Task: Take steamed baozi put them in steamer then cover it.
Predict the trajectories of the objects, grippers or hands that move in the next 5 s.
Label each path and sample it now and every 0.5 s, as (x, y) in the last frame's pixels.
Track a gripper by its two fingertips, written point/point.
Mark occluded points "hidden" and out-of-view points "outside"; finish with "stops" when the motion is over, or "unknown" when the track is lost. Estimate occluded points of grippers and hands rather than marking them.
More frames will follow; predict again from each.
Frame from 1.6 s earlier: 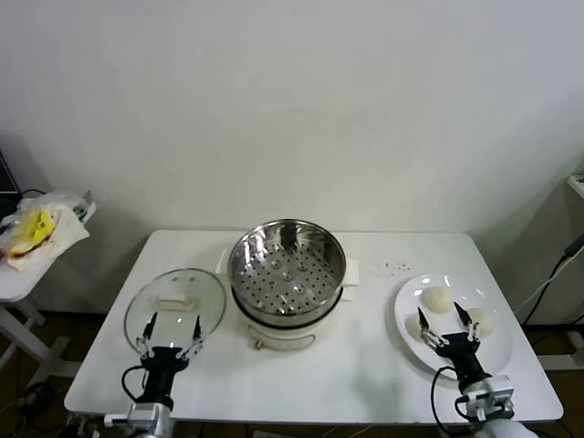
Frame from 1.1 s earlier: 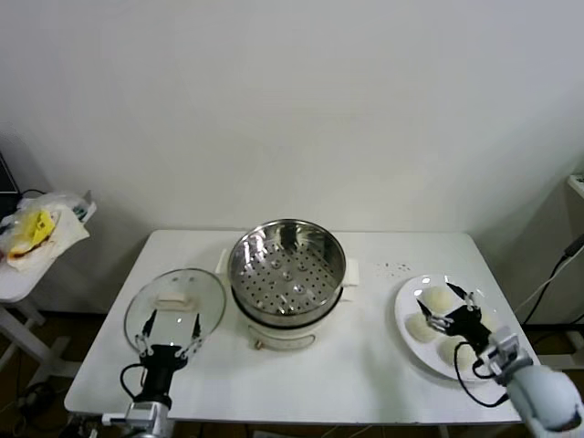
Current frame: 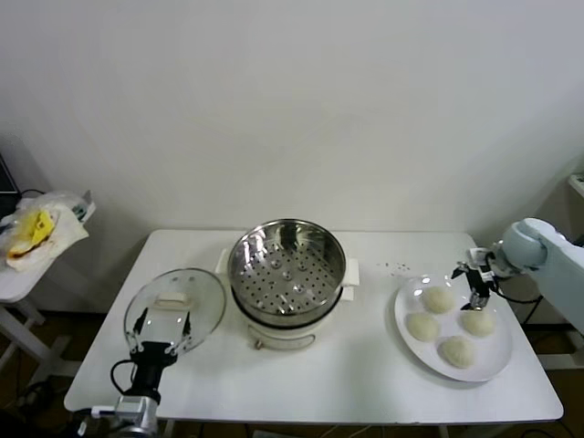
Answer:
white baozi: (438, 299) (437, 299) (437, 299) (436, 298) (436, 280) (401, 227) (337, 214) (296, 239) (284, 255) stops
robot's left gripper: (145, 308)/(186, 311) (143, 311)/(183, 315) (140, 314)/(181, 317) (139, 315)/(180, 318) (137, 317)/(178, 320) (137, 320)/(178, 322) (138, 322)/(179, 326) (134, 326)/(175, 331) (132, 329)/(174, 333) (133, 330)/(175, 334) (139, 327)/(181, 331)
robot's right gripper: (451, 280)/(460, 310) (438, 283)/(450, 312) (436, 286)/(448, 315) (436, 288)/(447, 312) (427, 263)/(441, 285) (377, 206)/(400, 223) (308, 216)/(335, 225) (279, 243)/(305, 248) (272, 250)/(304, 254) (286, 226)/(318, 236) (367, 219)/(386, 249)

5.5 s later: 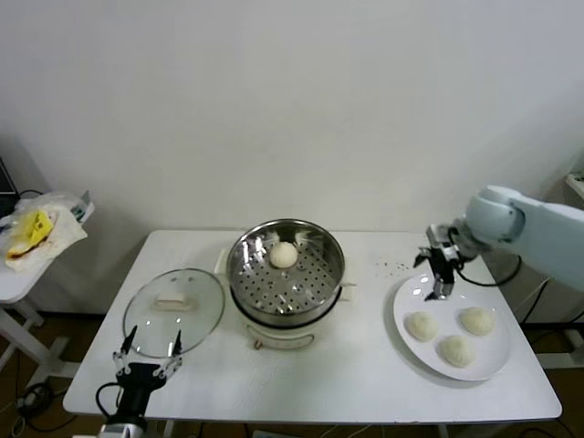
white baozi: (422, 326) (422, 326) (422, 326) (423, 321) (419, 288) (373, 226) (301, 231) (271, 266) (260, 281) stops
robot's right gripper: (425, 284)/(433, 317) (430, 307)/(437, 340) (423, 311)/(429, 342) (424, 313)/(429, 338) (418, 261)/(422, 285) (357, 206)/(360, 230) (285, 231)/(289, 255) (265, 262)/(270, 286) (266, 259)/(273, 290) (329, 231)/(338, 262) (415, 280)/(427, 314)

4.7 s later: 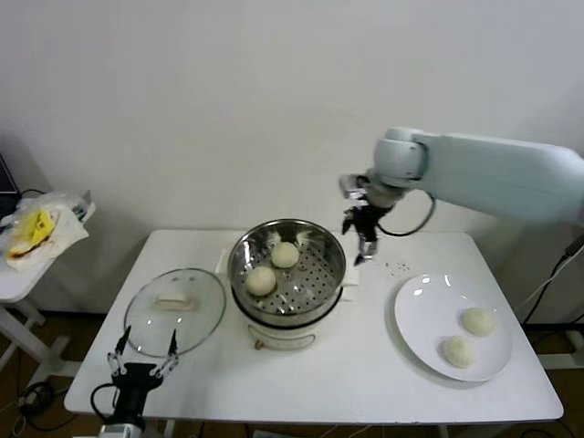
white baozi: (457, 351) (457, 351) (457, 351) (457, 351) (457, 351) (426, 301) (386, 239) (330, 261) (298, 284) (293, 297) (293, 297)
robot's left gripper: (129, 326)/(173, 328) (129, 331)/(173, 334) (130, 335)/(173, 337) (130, 336)/(173, 338) (131, 336)/(174, 339) (132, 338)/(175, 341) (132, 343)/(176, 346) (131, 348)/(175, 352) (130, 348)/(174, 351) stops
robot's right gripper: (368, 243)/(379, 275) (434, 304)/(447, 339) (463, 333)/(477, 369) (457, 337)/(471, 371) (457, 340)/(468, 368) (434, 290)/(452, 314) (363, 231)/(391, 243) (302, 257)/(331, 257) (282, 292)/(311, 286) (277, 293)/(313, 287) (305, 251)/(341, 259)

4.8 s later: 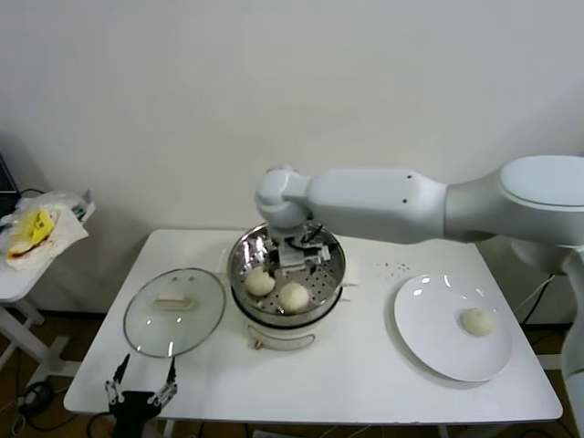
white baozi: (477, 321) (477, 321) (477, 321) (477, 321) (477, 321) (477, 319) (464, 297) (407, 235) (348, 218) (316, 246) (313, 265)
robot's left gripper: (128, 353)/(172, 355) (130, 349)/(173, 352) (134, 345)/(178, 347) (130, 348)/(174, 349) (128, 347)/(172, 347) (127, 348)/(171, 348) (131, 349)/(174, 349) (147, 348)/(190, 349) (149, 351)/(192, 352) (144, 349)/(187, 352) (143, 348)/(187, 350)
robot's right gripper: (282, 271)/(319, 269) (365, 236)/(393, 261) (442, 269)/(457, 300) (469, 294)/(480, 325) (477, 306)/(488, 337) (477, 313)/(486, 338) (463, 287)/(470, 311) (404, 211)/(407, 233) (339, 210)/(343, 233) (319, 240)/(325, 262) (317, 253)/(323, 278)

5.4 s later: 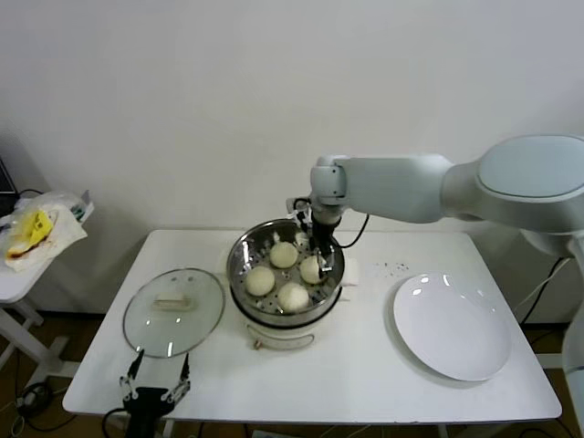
glass lid with white handle: (174, 312) (174, 312) (174, 312) (174, 312) (174, 312) (174, 312) (174, 312) (174, 312) (174, 312) (169, 311) (148, 301)
robot's left gripper: (142, 349)/(186, 351) (135, 344)/(179, 347) (137, 334)/(180, 339) (143, 313)/(185, 325) (148, 292)/(176, 314) (167, 284)/(178, 308) (168, 284)/(171, 306) (167, 274)/(171, 296) (168, 271)/(172, 287) (167, 280)/(168, 283) (145, 268)/(146, 270)
robot's right gripper: (316, 248)/(323, 276) (309, 217)/(314, 248) (319, 181)/(307, 212) (378, 165)/(350, 186) (437, 201)/(403, 210) (476, 246)/(440, 250) (495, 266)/(457, 268) (496, 278)/(457, 280) (490, 285)/(452, 288) (488, 285)/(450, 289) (489, 280)/(451, 284)

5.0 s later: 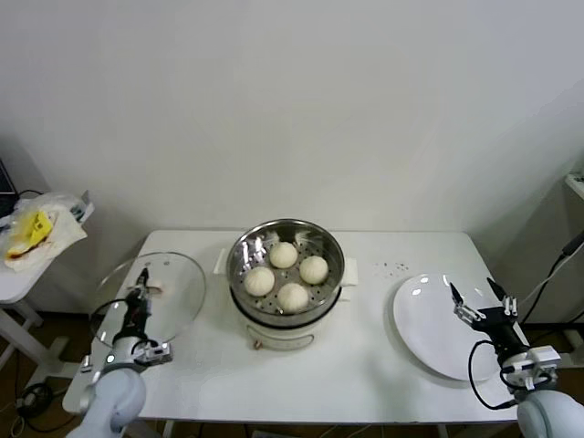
glass lid with white handle: (148, 301) (125, 272) (187, 240) (250, 250) (285, 262) stops
robot's left gripper: (145, 268)/(146, 270) (117, 235)/(119, 237) (178, 201)/(180, 204) (249, 212)/(249, 215) (282, 225)/(282, 227) (286, 228)/(287, 230) (285, 231)/(285, 234) (283, 231)/(284, 236) (266, 225)/(272, 247) (227, 239)/(247, 266) (154, 253)/(193, 267)
robot's right gripper: (489, 280)/(451, 284) (481, 273)/(444, 278) (470, 265)/(434, 272) (471, 268)/(435, 275) (471, 271)/(435, 278) (471, 271)/(435, 278) (470, 273)/(434, 281) (468, 274)/(433, 282) (470, 279)/(435, 286) (467, 277)/(432, 284) (459, 278)/(424, 286)

